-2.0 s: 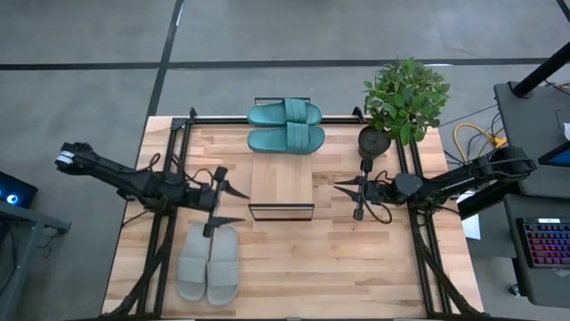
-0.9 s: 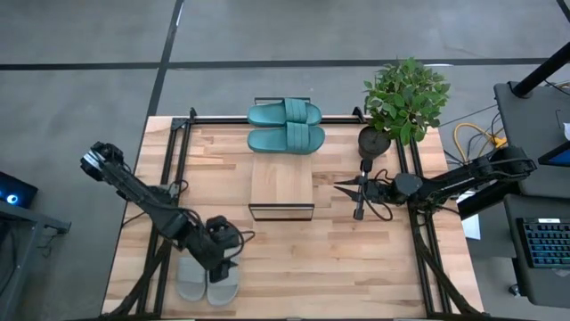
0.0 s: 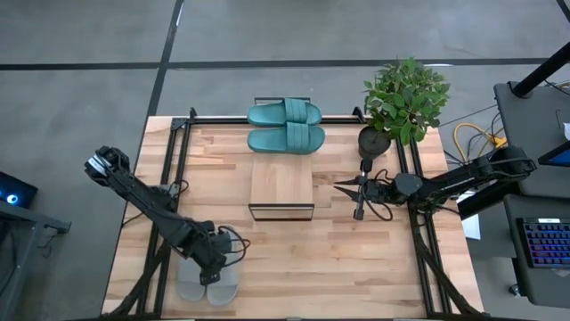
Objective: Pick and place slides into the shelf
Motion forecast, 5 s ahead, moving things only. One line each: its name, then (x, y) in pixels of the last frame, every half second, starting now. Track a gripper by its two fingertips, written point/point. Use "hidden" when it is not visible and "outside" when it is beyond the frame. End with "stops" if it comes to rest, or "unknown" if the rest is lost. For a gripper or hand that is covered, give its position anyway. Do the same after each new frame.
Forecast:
light gray slide sandal: (223, 266) (223, 266) (223, 266) (222, 265) (224, 261) (232, 229) (240, 199) (234, 176) (225, 157) (236, 167) (240, 172)
robot's left gripper: (218, 254)/(219, 270) (223, 260)/(223, 276) (222, 267)/(223, 281) (221, 275)/(220, 278) (221, 278)/(220, 278) (231, 239)/(231, 239) (242, 212)/(242, 212) (239, 207)/(239, 207) (224, 169)/(224, 169) (236, 178)/(236, 178) (240, 182)/(240, 182)
robot's right gripper: (333, 186)/(333, 184) (333, 186)/(333, 184) (333, 186)/(333, 184) (333, 186)/(333, 184) (333, 186)/(333, 184) (335, 211)/(335, 209) (324, 219)/(324, 217) (292, 201)/(292, 196) (288, 197)/(286, 190) (279, 187)/(275, 186) (272, 186)/(267, 186)

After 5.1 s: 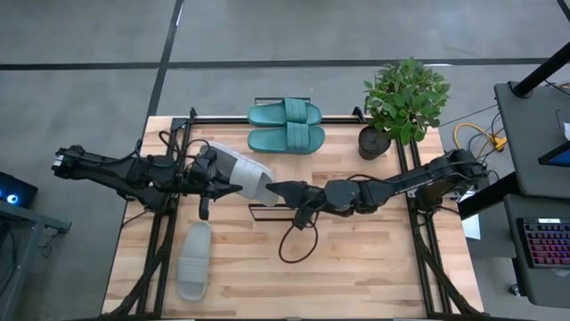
light gray slide sandal: (240, 173) (240, 169) (240, 165) (261, 135) (277, 127) (287, 120) (285, 127) (282, 130) (281, 131) (280, 132) (274, 145)
robot's left gripper: (241, 183)/(241, 183) (239, 182)/(239, 182) (239, 178)/(239, 182) (220, 143)/(226, 164) (223, 145)/(229, 165) (249, 149)/(254, 165) (253, 143)/(259, 155) (268, 155)/(273, 167) (281, 150)/(285, 161) (282, 149)/(285, 158) (283, 153)/(284, 154)
robot's right gripper: (271, 185)/(267, 184) (269, 186)/(267, 184) (270, 177)/(270, 177) (289, 153)/(289, 152) (295, 149)/(296, 148) (303, 147)/(303, 146) (302, 151)/(302, 151) (300, 154)/(301, 153) stops

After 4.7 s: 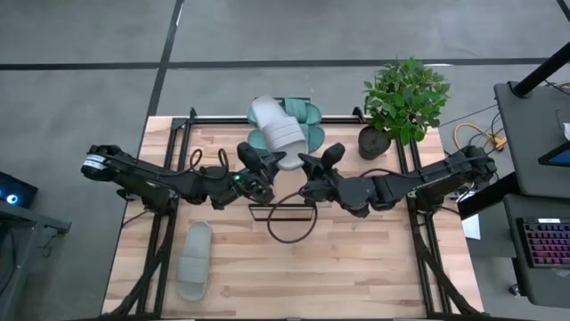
light gray slide sandal: (280, 133) (270, 153) (261, 173) (251, 193) (259, 198) (260, 198) (261, 198) (263, 185) (273, 166) (277, 166) (280, 167)
robot's left gripper: (283, 150)/(284, 155) (282, 153)/(282, 154) (257, 170)/(257, 172) (225, 205)/(225, 207) (235, 209)/(235, 211) (236, 209)/(236, 210) (239, 208)/(239, 210) (240, 186)/(241, 195) (232, 160)/(236, 178) (238, 164)/(243, 179) (251, 164)/(254, 178)
robot's right gripper: (298, 158)/(298, 157) (297, 159)/(299, 154) (315, 191)/(317, 176) (313, 206)/(312, 194) (298, 195)/(299, 184) (292, 190)/(292, 178) (289, 188)/(289, 180) (290, 176)/(291, 174) (302, 166)/(303, 164) (309, 167)/(310, 165) (311, 168)/(311, 167)

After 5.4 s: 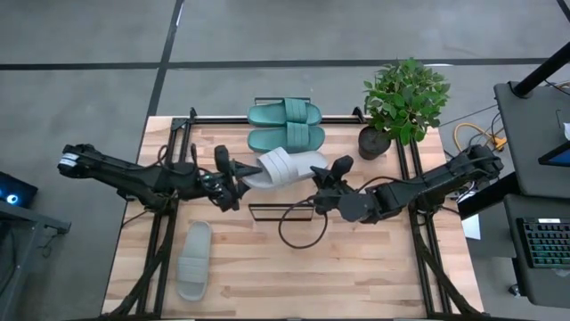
light gray slide sandal: (283, 168) (278, 170) (268, 189) (267, 196) (270, 198) (272, 197) (272, 187) (279, 176) (284, 181) (285, 185) (286, 187)
robot's left gripper: (260, 168)/(262, 176) (255, 176)/(255, 177) (238, 192)/(238, 193) (239, 196)/(239, 197) (241, 200)/(241, 200) (243, 200)/(243, 200) (236, 177)/(238, 187) (219, 166)/(221, 182) (212, 164)/(214, 180) (213, 166)/(215, 181) (216, 167)/(218, 182)
robot's right gripper: (310, 170)/(310, 168) (310, 174)/(313, 166) (316, 193)/(319, 182) (316, 207)/(316, 196) (313, 203)/(312, 193) (311, 202)/(310, 200) (309, 193)/(308, 191) (314, 185)/(314, 184) (316, 187)/(316, 185) (317, 191)/(317, 189) (319, 196)/(318, 194)

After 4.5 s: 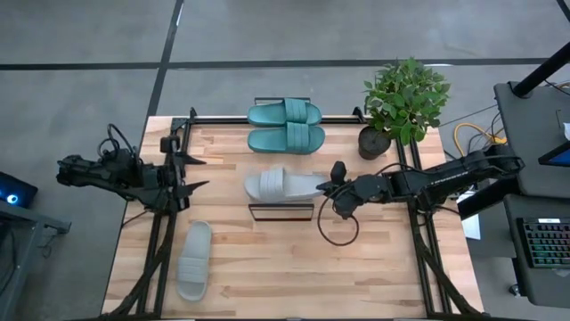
robot's right gripper: (317, 191)/(317, 189) (319, 196)/(318, 194) (320, 201)/(318, 194) (325, 210)/(321, 200) (311, 204)/(308, 194) (295, 192)/(293, 185) (288, 194)/(284, 188) (287, 187)/(283, 182) (284, 187)/(281, 183) (284, 186)/(280, 181) (280, 182)/(277, 179)

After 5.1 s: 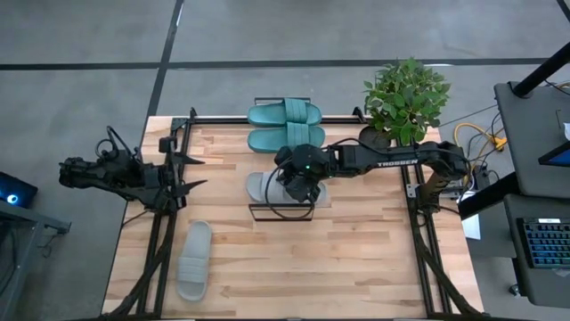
light gray slide sandal: (286, 189) (282, 189) (277, 188) (273, 187) (270, 187) (267, 189) stops
robot's right gripper: (279, 182)/(277, 179) (272, 180)/(272, 180) (267, 180)/(267, 180) (264, 175)/(264, 175) (264, 176)/(264, 175) (259, 179)/(258, 179) (260, 183)/(259, 182) (263, 185)/(259, 179) (263, 187)/(259, 182) (262, 186)/(261, 185) (262, 189)/(262, 189)

